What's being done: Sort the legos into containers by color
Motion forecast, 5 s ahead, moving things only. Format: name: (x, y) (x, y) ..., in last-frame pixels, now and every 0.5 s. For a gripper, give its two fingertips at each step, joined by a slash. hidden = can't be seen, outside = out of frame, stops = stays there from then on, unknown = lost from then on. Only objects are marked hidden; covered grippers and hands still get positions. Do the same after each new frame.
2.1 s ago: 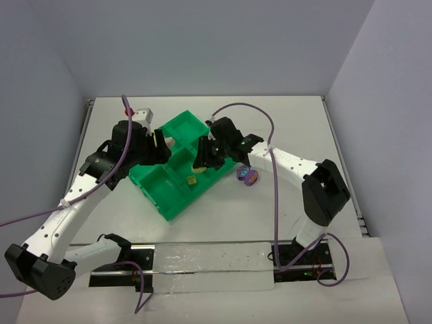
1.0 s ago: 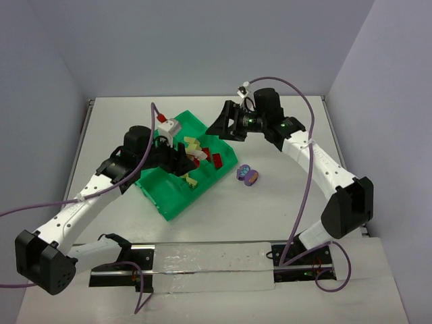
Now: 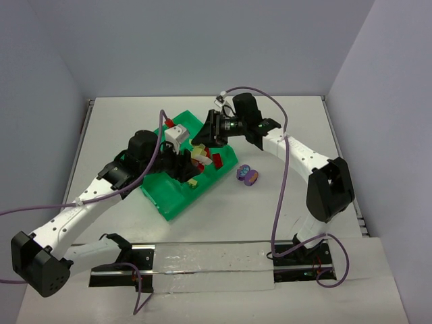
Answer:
long lime brick: (197, 144) (206, 135) (212, 134) (204, 157) (200, 177) stops
short lime brick: (198, 152) (195, 151) (180, 145) (166, 138) (168, 138) (190, 147) (194, 148) (194, 148) (195, 146) (207, 135) (207, 140)
curved lime brick: (192, 155) (188, 154) (172, 150) (158, 144) (161, 144) (181, 151) (186, 151) (186, 151) (185, 150) (183, 147) (168, 140)
curved white brick: (204, 160) (200, 160) (186, 153) (173, 143) (175, 144) (195, 155) (199, 156) (199, 156) (198, 155) (196, 153) (184, 143)
rounded red brick with flower print: (197, 165) (193, 165) (181, 159) (170, 152) (172, 152) (188, 161) (192, 162) (192, 162) (192, 161) (189, 159) (178, 151)
robot's left gripper: (189, 162)/(200, 171) (185, 161)/(197, 170) (171, 157)/(186, 164) (159, 152)/(175, 155) (159, 151)/(175, 154) (182, 159)/(194, 168) (184, 158)/(196, 167) (184, 158)/(195, 167) (183, 157)/(195, 166) (181, 156)/(193, 165) (167, 148)/(181, 154)
robot's right gripper: (192, 142)/(197, 145) (199, 136)/(203, 140) (208, 131)/(212, 135) (191, 157)/(198, 158) (186, 161)/(200, 161) (214, 131)/(228, 134) (202, 148)/(213, 151) (192, 144)/(202, 148) (191, 145)/(195, 148) (204, 132)/(208, 135) (202, 141)/(207, 144)

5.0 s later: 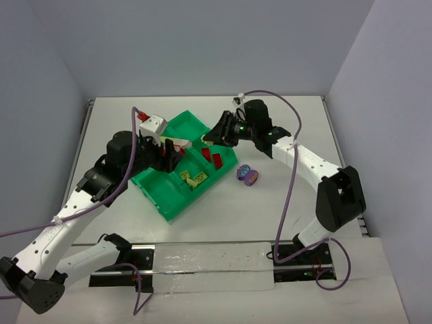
short lime brick: (207, 140) (204, 167) (203, 176) stops
curved lime brick: (168, 140) (162, 134) (159, 131) (160, 132) (160, 134) (159, 134) (159, 136) (158, 136) (156, 136) (162, 139) (187, 148)
curved white brick: (184, 143) (176, 134) (174, 131) (174, 132) (174, 134) (174, 134) (188, 126) (193, 116) (189, 122) (194, 133) (194, 134)
rounded red brick with flower print: (178, 151) (172, 142) (170, 139) (170, 140) (170, 142) (169, 142) (167, 143) (165, 144) (164, 144) (171, 146) (188, 158)
robot's left gripper: (168, 148)/(182, 155) (161, 141)/(176, 144) (160, 139)/(175, 141) (160, 142)/(175, 144) (159, 142)/(175, 145) (159, 143)/(174, 146) (157, 145)/(172, 147) (155, 145)/(171, 146) (153, 145)/(169, 145) (159, 147)/(174, 147) (183, 154)/(192, 163)
robot's right gripper: (204, 139)/(209, 142) (189, 164)/(203, 166) (192, 147)/(205, 149) (184, 125)/(196, 129) (168, 129)/(180, 133) (171, 130)/(176, 132) (190, 120)/(194, 124) (190, 110)/(197, 112) (185, 120)/(192, 121) (180, 120)/(193, 122) (213, 116)/(227, 120)

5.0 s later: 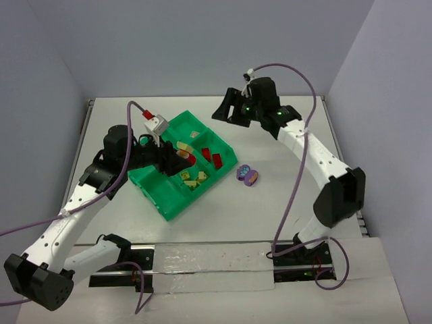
short lime brick: (203, 176) hidden hidden hidden hidden hidden (203, 176) (199, 180) stops
curved lime brick: (185, 147) (210, 165) (207, 159) (207, 159) (207, 158) (214, 148) (208, 149) (194, 160) (185, 166) stops
rounded red brick with flower print: (187, 157) (209, 175) (205, 169) (206, 169) (206, 168) (202, 171) (180, 155) (166, 141) (168, 137) (186, 143) (203, 148)
robot's left gripper: (182, 154)/(191, 162) (205, 171)/(210, 181) (202, 163)/(208, 176) (202, 164)/(209, 177) (202, 163)/(208, 176) (199, 166)/(206, 178) (175, 155)/(188, 163) (151, 137)/(168, 135) (156, 135)/(173, 131) (183, 136)/(198, 132) (198, 140)/(213, 138)
robot's right gripper: (212, 117)/(226, 121) (215, 137)/(227, 140) (213, 149)/(224, 154) (208, 153)/(217, 158) (204, 159)/(208, 162) (210, 151)/(214, 154) (209, 149)/(215, 151) (187, 165)/(200, 165) (200, 154)/(217, 155) (255, 143)/(272, 150) (258, 157)/(276, 163)

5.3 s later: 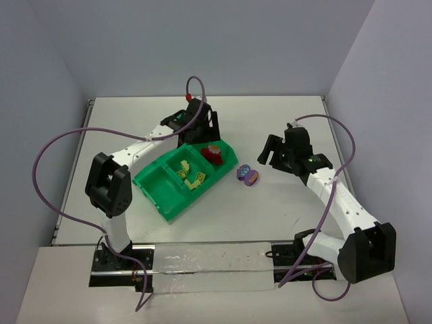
purple brick with blue flower: (243, 172) (243, 172) (242, 173) (238, 176) (230, 182) (229, 184) (227, 186) (225, 184) (224, 183) (225, 182) hidden
purple brick with orange print: (251, 178) (251, 178) (250, 179) (245, 182) (236, 189) (233, 190) (231, 189) stops
robot's left gripper: (200, 140)/(219, 138) (198, 134)/(218, 132) (187, 130)/(207, 127) (187, 135)/(207, 133) (187, 136)/(207, 134) (188, 137)/(208, 135) stops
robot's right gripper: (259, 159)/(277, 165) (253, 168)/(271, 171) (241, 171)/(259, 173) (229, 179)/(247, 179) (224, 183)/(242, 182) (221, 190)/(239, 185) (224, 194)/(243, 188) (219, 191)/(239, 187) (215, 183)/(236, 185) (221, 184)/(241, 186) (223, 188)/(242, 189)

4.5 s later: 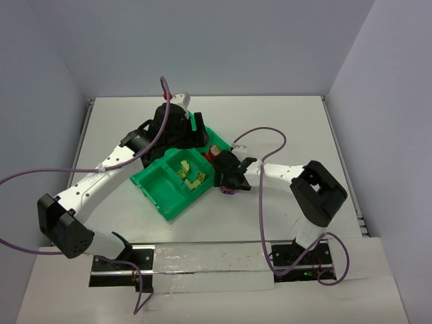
purple brick with blue flower: (225, 182) hidden hidden hidden hidden (235, 165) (235, 166) (236, 165) (234, 160) (222, 144) (221, 139)
purple brick with orange print: (228, 189) (228, 188) (227, 189) hidden hidden hidden hidden hidden (238, 171) (226, 155) (227, 150)
robot's left gripper: (189, 139)/(209, 138) (189, 140)/(209, 138) (189, 140)/(209, 138) (189, 143)/(208, 141) (180, 147)/(200, 145) (198, 152)/(214, 148) (222, 166)/(235, 161) (233, 171)/(241, 169) (233, 169)/(238, 167) (219, 148)/(223, 146) (220, 147)/(224, 145)
robot's right gripper: (221, 184)/(241, 186) (223, 189)/(242, 189) (222, 192)/(242, 187) (225, 191)/(240, 186) (227, 187)/(243, 182) (232, 180)/(248, 175) (232, 181)/(249, 176) (233, 180)/(249, 175) (231, 181)/(253, 174) (239, 162)/(257, 159) (231, 153)/(238, 154)

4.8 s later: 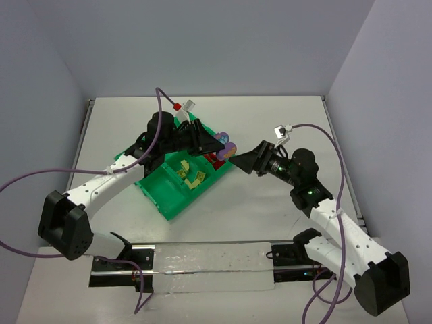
purple brick with blue flower: (221, 140) (221, 136) (223, 138) (224, 139) (224, 141) (223, 142) (220, 141) (185, 139) (158, 184) (170, 194) (172, 196)
purple brick with orange print: (227, 151) (227, 148) (228, 151) (228, 153) (228, 155) (229, 157) (229, 163) (234, 167) (248, 169) (245, 171) (234, 176)
robot's left gripper: (220, 148)/(224, 146) (220, 145)/(223, 143) (222, 146)/(225, 145) (223, 148)/(225, 147) (223, 148)/(225, 148) (220, 144)/(223, 143) (215, 141)/(218, 140) (177, 141)/(183, 137) (154, 186)/(160, 181) (160, 179)/(175, 171) (209, 172)/(216, 176)
robot's right gripper: (230, 157)/(239, 158) (234, 149)/(237, 151) (231, 149)/(232, 151) (232, 148)/(230, 148) (231, 148)/(230, 149) (232, 151)/(230, 151) (232, 158)/(231, 158) (237, 160)/(239, 161) (249, 163)/(255, 165) (245, 166)/(250, 166) (234, 171)/(237, 170)

